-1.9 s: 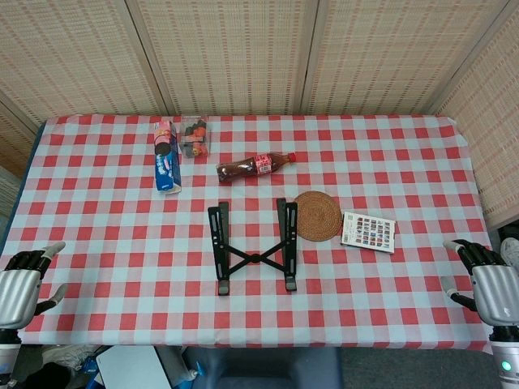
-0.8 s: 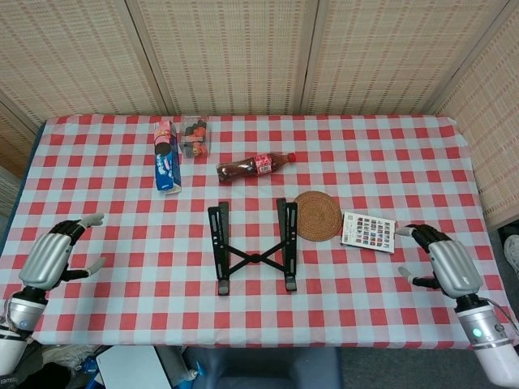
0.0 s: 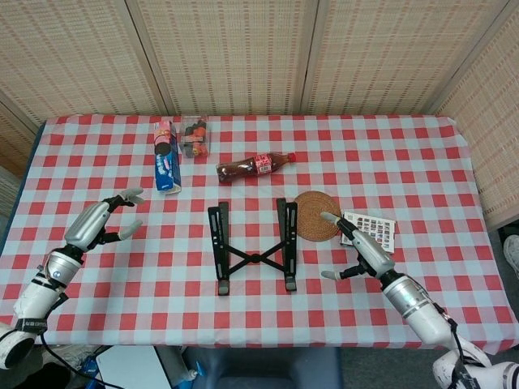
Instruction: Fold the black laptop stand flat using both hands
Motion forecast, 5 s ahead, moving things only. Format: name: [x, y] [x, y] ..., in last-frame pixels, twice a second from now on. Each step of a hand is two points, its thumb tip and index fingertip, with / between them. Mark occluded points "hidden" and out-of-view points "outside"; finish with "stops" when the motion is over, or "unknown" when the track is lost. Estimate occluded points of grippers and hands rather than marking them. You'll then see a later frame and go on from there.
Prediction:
black folding laptop stand: [254, 247] [248, 248] [230, 256] [230, 256] [230, 256] [228, 260] [227, 264] [228, 265] stops
left robot hand: [141, 221]/[143, 190] [150, 215]/[152, 186] [149, 216]/[152, 189] [169, 220]/[173, 199] [182, 224]/[190, 208] [175, 245]/[189, 228] [172, 268]/[190, 248] [175, 283]/[193, 262] stops
right robot hand: [322, 273]/[321, 214] [290, 271]/[291, 215] [277, 289]/[272, 233] [296, 271]/[297, 215] [273, 258]/[272, 207] [271, 282]/[262, 226] [272, 302]/[256, 244] [276, 312]/[258, 253] [270, 311]/[252, 254] [260, 314]/[242, 260] [262, 322]/[243, 269]

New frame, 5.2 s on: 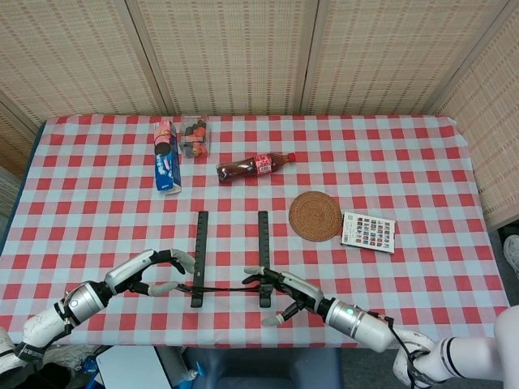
left robot hand: [178, 284]/[195, 262] [178, 288]/[194, 263] [175, 299]/[195, 268] [184, 296]/[195, 276] [193, 297]/[197, 281] [193, 294]/[195, 283] stops
right robot hand: [262, 323]/[244, 270] [265, 314]/[248, 259] [282, 287]/[266, 224] [290, 280]/[278, 218] [291, 281]/[280, 220] [291, 283]/[280, 221] [291, 285]/[281, 229] [290, 293]/[279, 259] [279, 299]/[274, 279] [273, 299]/[270, 284] [269, 297]/[268, 286]

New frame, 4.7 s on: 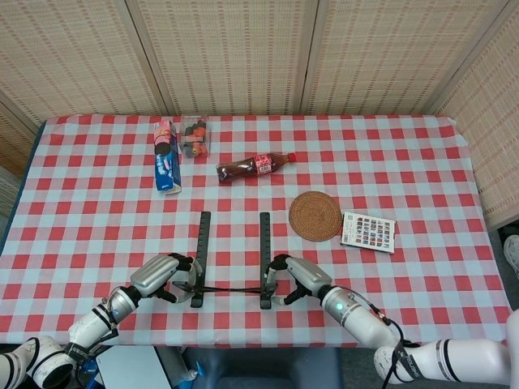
black folding laptop stand: [231, 270] [231, 270] [230, 269] [230, 268] [230, 265] [231, 260] stops
left robot hand: [194, 293]/[192, 284] [193, 293]/[192, 284] [196, 293]/[195, 283] [195, 286]/[204, 260] [185, 273]/[195, 239] [173, 260]/[181, 221] [167, 252]/[182, 215] [165, 247]/[188, 212] [174, 248]/[196, 212] [181, 249]/[202, 213] [188, 251]/[208, 214]
right robot hand: [272, 298]/[269, 285] [268, 297]/[268, 286] [267, 296]/[265, 283] [264, 297]/[254, 248] [260, 271]/[257, 212] [268, 246]/[270, 184] [283, 261]/[267, 209] [293, 279]/[259, 237] [289, 276]/[255, 242] [285, 274]/[252, 245] [282, 274]/[252, 247]

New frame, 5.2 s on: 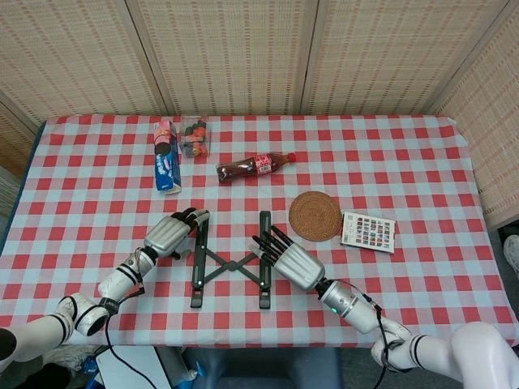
left robot hand: [190, 251]/[209, 214] [192, 252]/[212, 215] [194, 253]/[214, 216] [196, 255]/[214, 217] [197, 257]/[215, 219] [202, 260]/[218, 222] [206, 263]/[225, 224] [207, 263]/[226, 223] [184, 247]/[198, 205] [167, 237]/[180, 191] [160, 236]/[172, 190]
right robot hand: [281, 274]/[251, 248] [275, 271]/[246, 246] [272, 271]/[241, 246] [272, 271]/[236, 246] [270, 271]/[232, 247] [262, 270]/[227, 245] [254, 270]/[218, 245] [248, 272]/[213, 247] [247, 277]/[213, 260] [247, 281]/[210, 270] [247, 282]/[204, 274]

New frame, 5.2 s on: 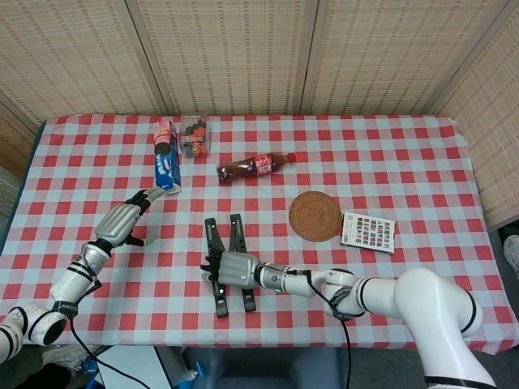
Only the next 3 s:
left robot hand: [157, 236]/[165, 190] [153, 236]/[164, 192] [151, 237]/[164, 193] [149, 236]/[161, 192] [136, 233]/[142, 188] [91, 238]/[86, 190] [56, 256]/[41, 207]
right robot hand: [247, 283]/[202, 276] [245, 284]/[201, 279] [243, 284]/[206, 281] [242, 279]/[208, 271] [260, 263]/[228, 240] [353, 247]/[337, 208] [423, 260]/[422, 216]

